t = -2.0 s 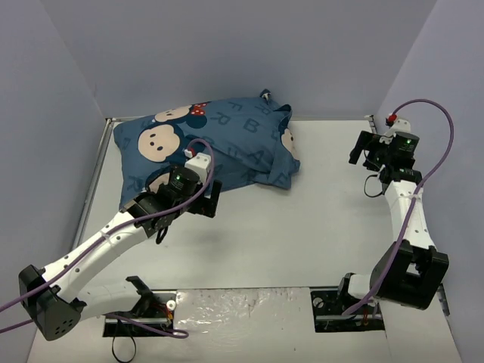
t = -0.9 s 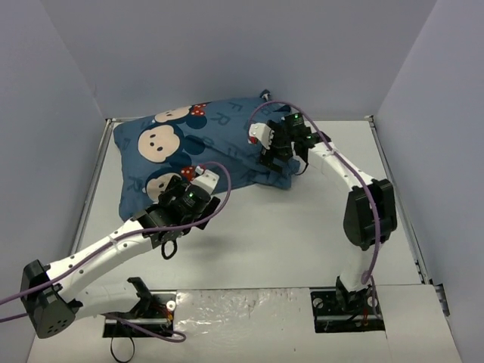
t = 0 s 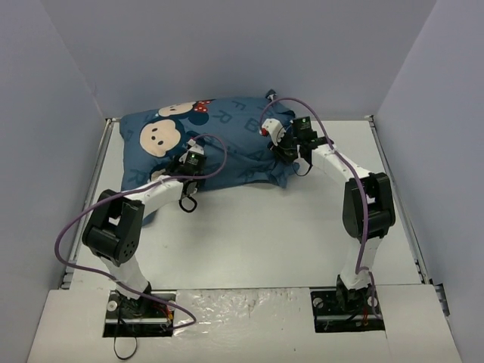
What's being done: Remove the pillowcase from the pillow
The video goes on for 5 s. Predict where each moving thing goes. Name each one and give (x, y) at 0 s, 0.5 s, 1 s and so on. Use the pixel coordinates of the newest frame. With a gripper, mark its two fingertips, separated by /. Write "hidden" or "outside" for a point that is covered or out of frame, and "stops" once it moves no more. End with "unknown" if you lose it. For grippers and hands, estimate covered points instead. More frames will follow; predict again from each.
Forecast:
blue cartoon-print pillowcase: (206, 147) (207, 151) (182, 198) (206, 182) (215, 172) (213, 170) (210, 171) (209, 171) (206, 171) (198, 173) (195, 174)
white pillow: (206, 145) (207, 150) (186, 198) (207, 182) (213, 168) (211, 165) (207, 166) (206, 166) (203, 166) (196, 167) (193, 167)
robot's left gripper: (166, 176)/(169, 177) (163, 165)/(163, 165) (122, 170)/(122, 170) (167, 132)/(167, 132) (167, 100)/(196, 96) (260, 159)/(283, 169) (274, 161)/(295, 173) (272, 166)/(284, 175) (270, 170)/(277, 174) (252, 175)/(259, 177) (248, 174)/(266, 180)
robot's right gripper: (276, 156)/(278, 154) (276, 155)/(276, 155) (249, 169)/(249, 169) (278, 146)/(288, 147) (323, 129)/(344, 121) (305, 167)/(320, 171) (306, 172)/(319, 180) (300, 172)/(312, 180) (291, 162)/(302, 168) (280, 169)/(288, 173) (269, 166)/(273, 170)

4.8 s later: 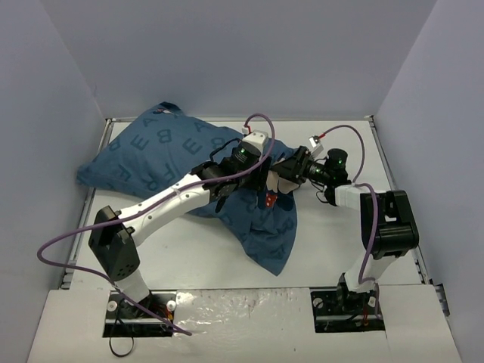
robot's left gripper: (249, 176)/(264, 180) (253, 159)/(269, 167) (259, 165)/(273, 174) (258, 160)/(269, 168) (258, 162)/(260, 164) (256, 159)/(256, 159) (233, 163)/(233, 163) (243, 168)/(243, 168) (242, 169)/(242, 169) (244, 160)/(252, 163) (284, 161)/(300, 174)
robot's right gripper: (271, 169)/(276, 173) (268, 167)/(271, 170) (269, 169)/(270, 170) (269, 170)/(270, 170) (270, 171)/(270, 171) (271, 171)/(271, 171) (286, 179)/(286, 179) (292, 184)/(292, 184) (305, 191)/(305, 191) (296, 190)/(296, 190) (289, 196)/(289, 196)

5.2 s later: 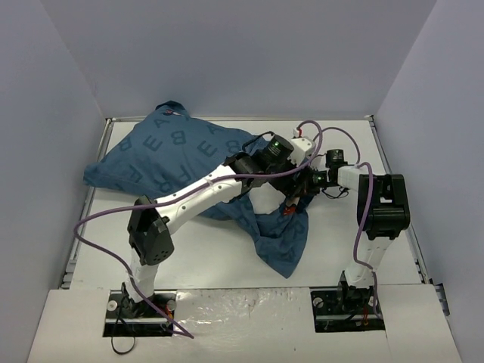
blue cartoon-print pillowcase: (202, 176) (202, 176) (200, 176) (197, 175) (197, 172) (194, 169) (189, 189) (192, 190) (190, 178) stops
white pillow: (197, 169) (197, 169) (194, 168) (191, 167) (190, 165) (189, 164) (182, 177) (185, 178) (184, 171) stops
robot's left gripper: (283, 176)/(299, 190) (277, 179)/(290, 195) (265, 184)/(265, 184) (249, 175)/(249, 175) (242, 179)/(242, 179) (239, 185)/(240, 186) (232, 206)/(232, 206) (235, 203)/(236, 203) (258, 183)/(259, 183) (259, 184)/(259, 184) (252, 189)/(252, 189)
robot's right gripper: (289, 196)/(289, 196) (289, 196)/(289, 196) (290, 195)/(290, 195) (290, 190)/(290, 190) (289, 172)/(289, 172) (300, 144)/(300, 144) (309, 132)/(309, 132) (267, 163)/(278, 163) (276, 179)/(292, 184) (280, 166)/(284, 168) (291, 170)/(291, 170)

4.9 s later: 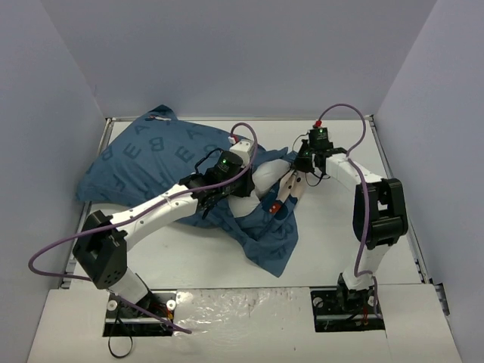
blue cartoon-print pillowcase: (191, 179) (190, 178) (188, 170) (191, 168) (191, 167) (188, 162) (186, 155) (186, 154) (184, 156) (183, 159) (185, 161)
white pillow: (186, 172) (187, 171) (187, 164) (190, 163) (191, 161) (190, 157) (191, 151) (190, 150) (188, 153) (187, 155) (187, 157)
robot's left gripper: (253, 187)/(253, 187) (246, 181)/(246, 181) (267, 155)/(268, 155) (267, 149)/(267, 149) (264, 144)/(264, 143) (263, 129)/(263, 129) (254, 114)/(254, 114) (253, 119)/(253, 119) (247, 123)/(247, 123) (243, 122)/(243, 122) (251, 130)/(251, 130)
robot's right gripper: (293, 167)/(293, 167) (276, 175)/(276, 175) (269, 182)/(273, 181) (281, 199)/(279, 180) (267, 193)/(267, 193) (262, 195)/(263, 190) (263, 204)/(263, 203) (271, 197)/(276, 182) (254, 200)/(259, 185) (246, 208)/(246, 208) (298, 161)/(306, 156)

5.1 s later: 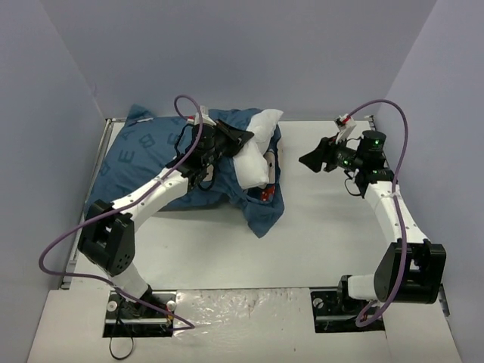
blue cartoon-print pillowcase: (185, 164) (187, 170) (189, 174) (192, 172) (243, 172) (245, 170) (249, 172) (259, 174) (262, 175) stops
white pillow: (187, 160) (188, 166) (189, 171) (193, 170) (251, 171) (253, 170) (257, 171) (266, 173) (270, 174) stops
robot's left gripper: (254, 134)/(254, 134) (270, 169)/(282, 164) (221, 134)/(243, 134) (126, 157)/(151, 146) (124, 157)/(145, 144) (163, 157)/(176, 142) (172, 150)/(172, 150) (120, 145)/(120, 145) (157, 188)/(175, 177) (162, 200)/(187, 199) (181, 198)/(188, 199)
robot's right gripper: (299, 159)/(308, 155) (276, 156)/(283, 172) (268, 167)/(275, 181) (258, 169)/(258, 170) (322, 171)/(323, 172) (323, 178)/(324, 178) (323, 177)/(324, 177) (338, 169)/(339, 169) stops

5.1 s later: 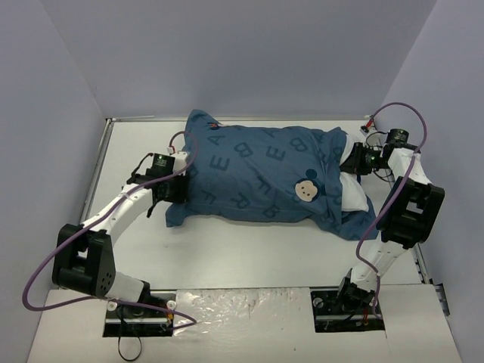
blue cartoon-print pillowcase: (263, 175) (247, 175) (243, 172) (250, 169) (271, 168) (271, 168) (269, 168) (244, 175) (248, 179) (305, 191) (244, 191)
white pillow: (271, 174) (255, 173) (253, 169) (262, 165) (282, 166) (281, 165) (279, 165) (262, 171) (267, 177) (320, 190) (257, 189)
robot's left gripper: (183, 198)/(187, 199) (146, 186)/(146, 186) (145, 187)/(145, 187) (136, 188)/(139, 187) (143, 185)/(161, 180) (177, 204)/(195, 207) (177, 203)/(177, 203) (130, 187)/(130, 187) (129, 188)/(129, 188) (100, 186)/(100, 186) (165, 143)/(187, 137)
robot's right gripper: (337, 171)/(338, 171) (324, 168)/(325, 168) (327, 157)/(327, 157) (336, 149)/(337, 149) (350, 151)/(351, 151) (348, 150)/(349, 151) (348, 152)/(349, 152) (335, 156)/(335, 156) (340, 167)/(341, 167) (393, 187)/(394, 187) (329, 190)/(330, 189)

